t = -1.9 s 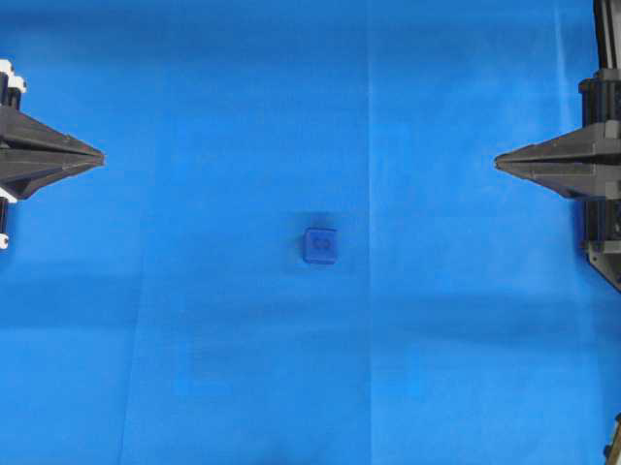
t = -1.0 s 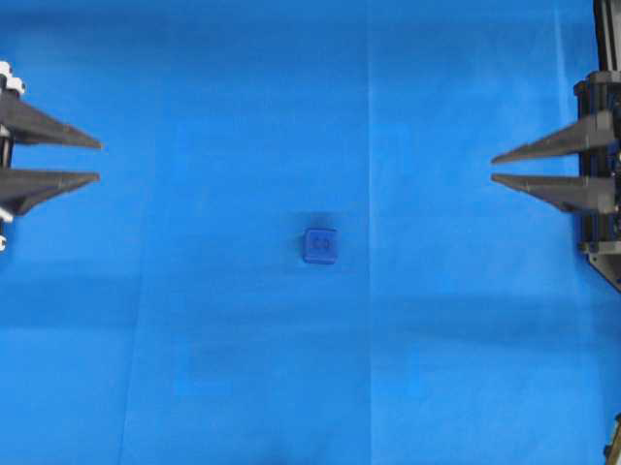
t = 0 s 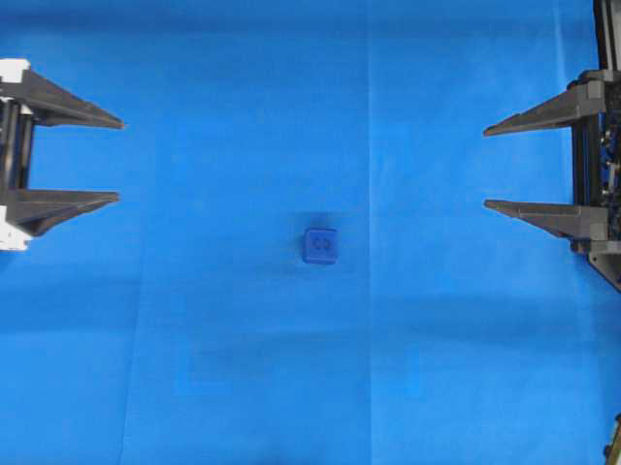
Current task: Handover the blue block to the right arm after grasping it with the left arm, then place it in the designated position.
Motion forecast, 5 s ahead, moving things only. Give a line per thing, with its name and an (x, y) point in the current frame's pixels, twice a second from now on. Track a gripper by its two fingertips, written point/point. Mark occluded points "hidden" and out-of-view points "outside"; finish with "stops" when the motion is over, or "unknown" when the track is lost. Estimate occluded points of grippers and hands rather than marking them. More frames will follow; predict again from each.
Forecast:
left gripper: (124, 125)/(119, 197) (223, 120)/(221, 190) (321, 114)/(323, 183) (350, 124)/(352, 191) (332, 144)/(332, 208) (322, 156)/(322, 217) (322, 157)/(322, 218) (322, 161)/(322, 221) (327, 183)/(327, 240) (323, 215)/(323, 265) (323, 222)/(323, 268)

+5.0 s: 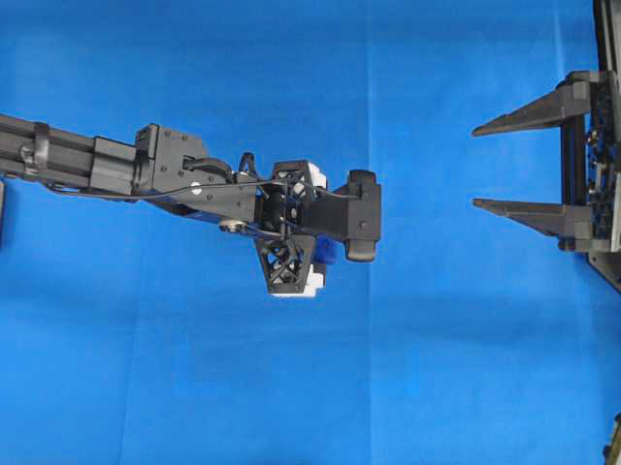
blue block: (320, 246) (320, 246) (319, 246) (319, 244) (318, 222) (319, 199) (318, 193) (317, 193) (318, 192) (319, 191) (307, 182)
left gripper: (323, 222)/(323, 268) (322, 227)/(322, 265) (321, 228)/(321, 263) (321, 228)/(321, 261) (321, 204)/(321, 241) (324, 179)/(324, 220) (324, 173)/(324, 215) (323, 172)/(323, 215) (325, 171)/(325, 215) (327, 168)/(328, 214) (315, 157)/(318, 208)

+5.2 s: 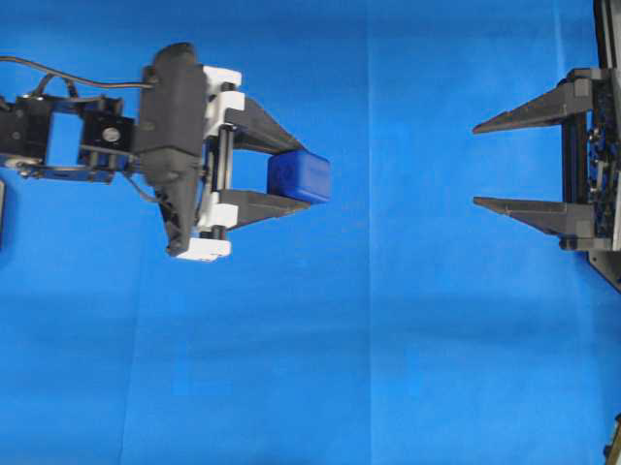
right gripper: (473, 131)/(474, 201) (470, 131)/(471, 201) (470, 132)/(470, 202) (472, 146)/(467, 198) (475, 160)/(464, 193) (475, 160)/(464, 193) (474, 160)/(463, 193) (474, 160)/(463, 193) (443, 161)/(437, 195) (367, 163)/(373, 199) (293, 165)/(309, 203)

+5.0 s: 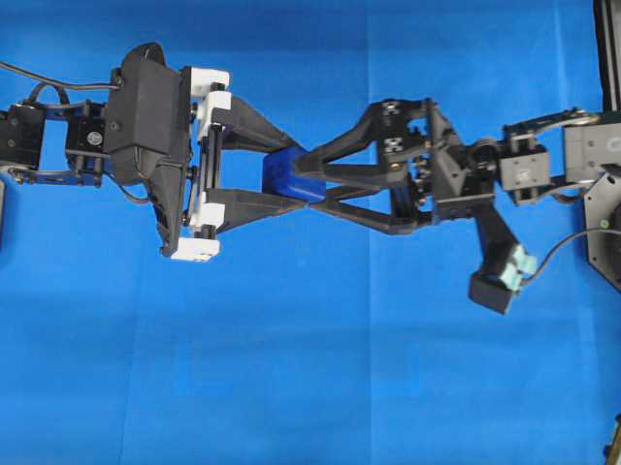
blue block: (294, 174) (292, 173) (291, 171) (293, 170) (298, 168) (303, 166) (347, 161) (383, 155) (389, 156) (393, 161) (394, 167)
left gripper: (301, 147)/(308, 203) (299, 146)/(306, 202) (299, 144)/(306, 200) (298, 142)/(305, 201) (296, 139)/(303, 206) (295, 137)/(302, 210) (296, 141)/(297, 211) stops
right gripper: (293, 165)/(310, 203) (272, 168)/(293, 203) (269, 167)/(293, 201) (273, 165)/(298, 198) (282, 162)/(308, 195) (291, 159)/(317, 192) (339, 154)/(362, 188) (377, 148)/(398, 184) (383, 146)/(402, 185) (387, 139)/(396, 192) (389, 138)/(393, 195)

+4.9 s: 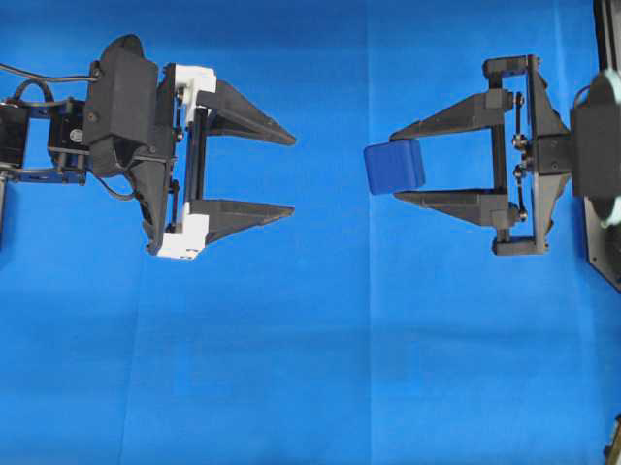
blue block: (394, 167) (395, 167) (395, 166) (397, 165) (402, 166) (414, 175) (411, 184) (391, 198) (353, 220) (319, 239) (309, 243)
right gripper: (389, 138)/(393, 195) (390, 138)/(393, 195) (390, 137)/(393, 194) (392, 135)/(394, 192) (397, 137)/(398, 193) (409, 149)/(410, 200) (405, 159)/(406, 208) (385, 173)/(387, 221) (345, 197)/(349, 241) (311, 218)/(315, 258) (301, 223)/(305, 261)

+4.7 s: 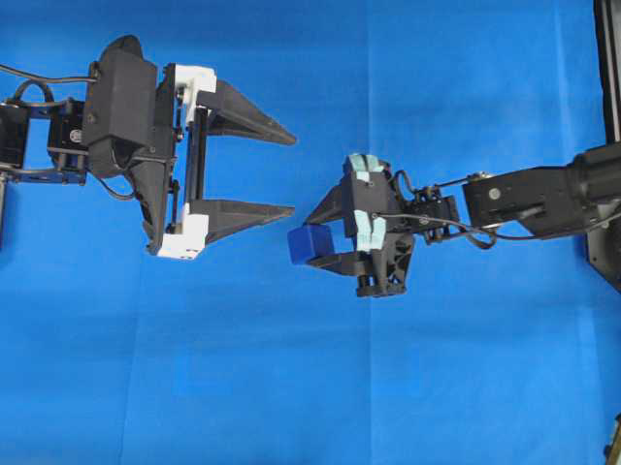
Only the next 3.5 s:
blue block: (310, 244) (308, 243) (305, 241) (319, 235) (330, 233) stops
right gripper: (303, 224)/(307, 263) (300, 223)/(303, 261) (297, 222)/(300, 259) (297, 216)/(299, 262) (301, 203)/(302, 256) (328, 178)/(329, 237) (368, 148)/(368, 215) (392, 134)/(392, 203)

